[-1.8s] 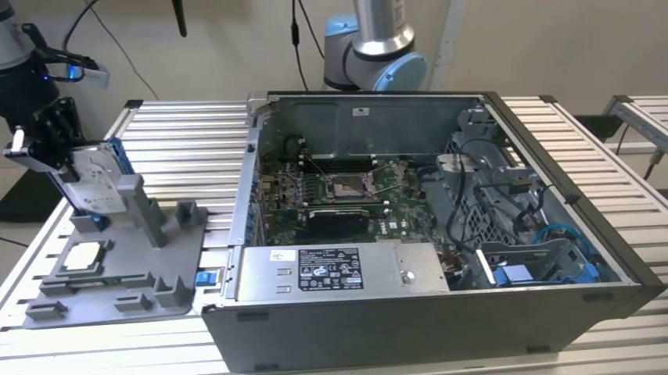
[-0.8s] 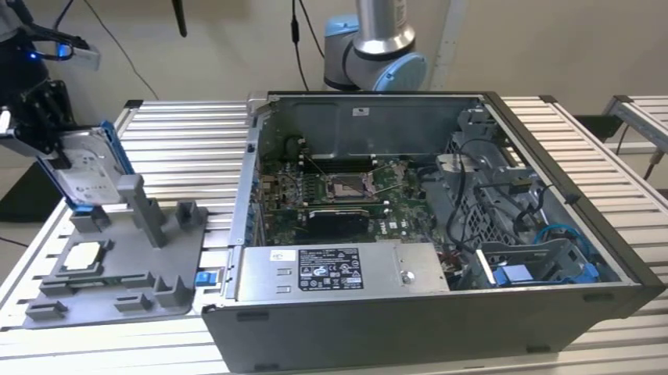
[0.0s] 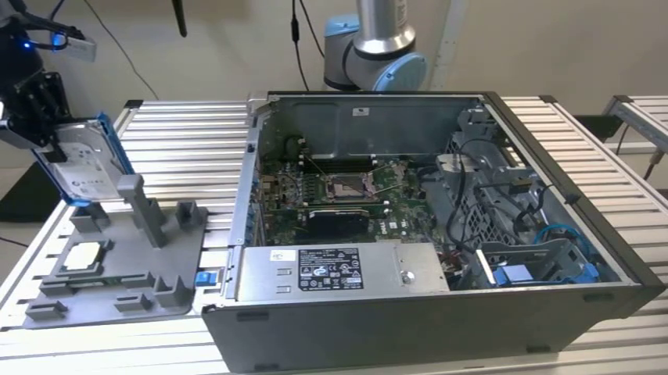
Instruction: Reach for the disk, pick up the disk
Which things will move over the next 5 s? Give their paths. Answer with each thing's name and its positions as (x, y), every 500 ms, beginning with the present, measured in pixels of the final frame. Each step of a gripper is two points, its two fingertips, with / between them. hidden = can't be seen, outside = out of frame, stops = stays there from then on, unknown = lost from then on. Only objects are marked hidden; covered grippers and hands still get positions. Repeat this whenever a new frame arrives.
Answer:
hard disk in blue caddy: (88, 162) (86, 160) (84, 157) (83, 155) (83, 153) (81, 151) (80, 149) (79, 147) (78, 146) (76, 142) (73, 138)
gripper: (65, 155)/(65, 155) (63, 152)/(63, 152) (62, 150)/(62, 150) (60, 147)/(60, 147) (59, 146)/(59, 146) (58, 144)/(58, 144) (57, 142)/(57, 142) (56, 140)/(56, 140) (54, 139)/(54, 139) (52, 135)/(52, 135) (50, 131)/(50, 131)

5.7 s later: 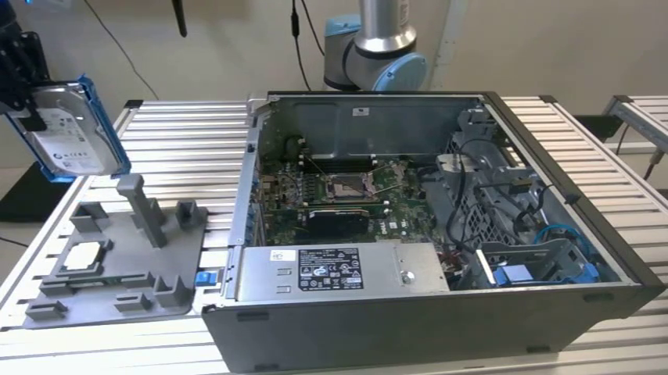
hard disk in blue caddy: (69, 131) (66, 127) (64, 122) (62, 118) (58, 112) (54, 106) (49, 99) (45, 92) (40, 83) (37, 76) (34, 69)
gripper: (45, 125)/(45, 125) (42, 120)/(42, 120) (39, 115)/(39, 115) (36, 111)/(36, 111) (33, 106)/(33, 106) (29, 100)/(29, 100) (24, 91)/(24, 91) (18, 82)/(18, 82) (13, 76)/(13, 76) (7, 66)/(7, 66) (2, 57)/(2, 57)

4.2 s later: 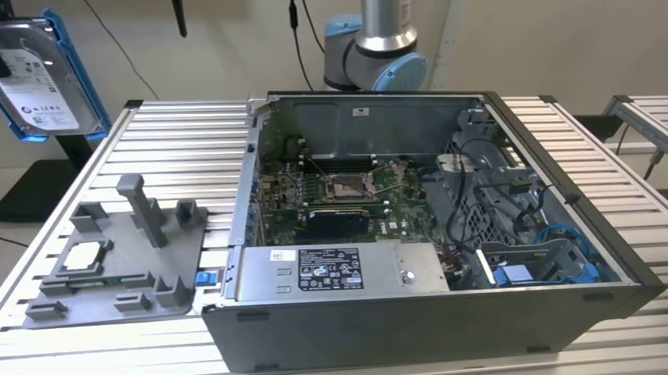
hard disk in blue caddy: (39, 79) (35, 73) (32, 67) (29, 61) (28, 57) (32, 57) (35, 56) (39, 56) (44, 55) (54, 54) (66, 54)
gripper: (11, 72)/(11, 72) (5, 62)/(5, 62) outside outside outside outside outside outside (11, 42)/(11, 42) (22, 42)/(22, 42) (35, 42)/(35, 42)

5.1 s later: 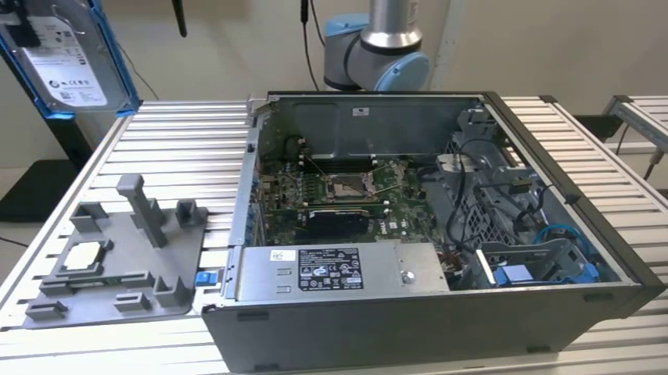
hard disk in blue caddy: (69, 54) (83, 54) (99, 53) (117, 53) (135, 53) (153, 53) (172, 53) (192, 52) (210, 52) (229, 52) (248, 52)
gripper: (37, 42)/(37, 42) (52, 42)/(52, 42) (68, 41)/(68, 41) (86, 41)/(86, 41) (106, 41)/(106, 41) (127, 41)/(127, 41) (148, 41)/(148, 41) (168, 41)/(168, 41) (188, 41)/(188, 41) (208, 41)/(208, 41) (228, 40)/(228, 40)

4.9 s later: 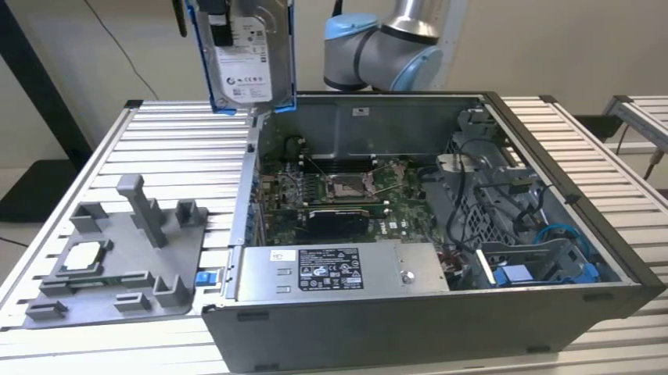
hard disk in blue caddy: (244, 52) (264, 52) (284, 51) (304, 51) (325, 50) (345, 50) (363, 50) (379, 50) (398, 50) (416, 50) (434, 50)
gripper: (224, 40)/(224, 40) (243, 40)/(243, 40) (263, 40)/(263, 40) (282, 40)/(282, 40) (301, 40)/(301, 40) (320, 40)/(320, 40) (338, 40)/(338, 40) (357, 40)/(357, 40) (375, 40)/(375, 40) (393, 40)/(393, 40) (411, 40)/(411, 40)

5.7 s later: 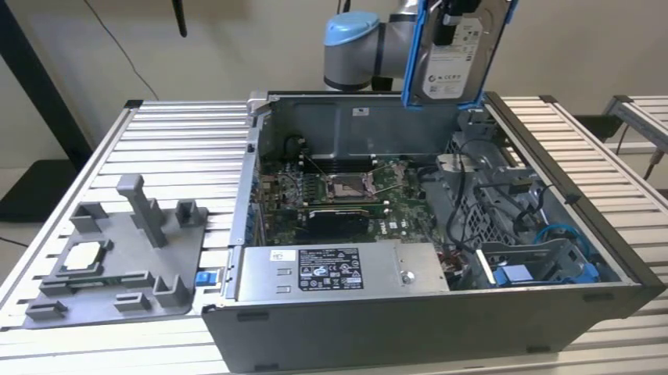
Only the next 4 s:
hard disk in blue caddy: (458, 50) (475, 50) (489, 50) (503, 50) (504, 50) (504, 50) (505, 51) (508, 53) (513, 56)
gripper: (436, 40)/(436, 40) (454, 40)/(454, 40) (471, 40)/(471, 40) (483, 40)/(483, 40) (484, 40)/(484, 40) (484, 40)/(484, 40) (484, 40)/(484, 40) (487, 42)/(487, 42) (491, 45)/(491, 45)

